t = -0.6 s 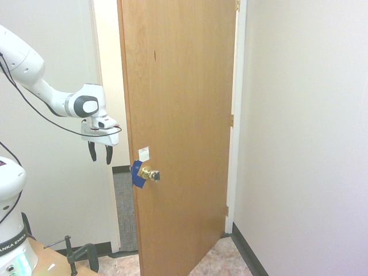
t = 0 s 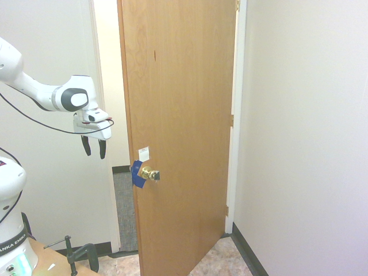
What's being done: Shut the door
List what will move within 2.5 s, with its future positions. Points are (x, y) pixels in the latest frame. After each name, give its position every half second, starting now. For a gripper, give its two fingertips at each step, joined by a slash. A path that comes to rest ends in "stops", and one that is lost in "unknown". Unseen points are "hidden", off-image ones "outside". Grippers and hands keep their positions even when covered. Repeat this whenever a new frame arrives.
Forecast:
wooden door: (179, 128) (179, 128) (179, 128) (179, 128) (173, 126) (167, 123)
robot gripper: (89, 155)/(102, 159) (95, 151)/(105, 157) (117, 159)/(125, 166) (140, 167)/(145, 175) (142, 151)/(150, 156) (145, 135)/(155, 137)

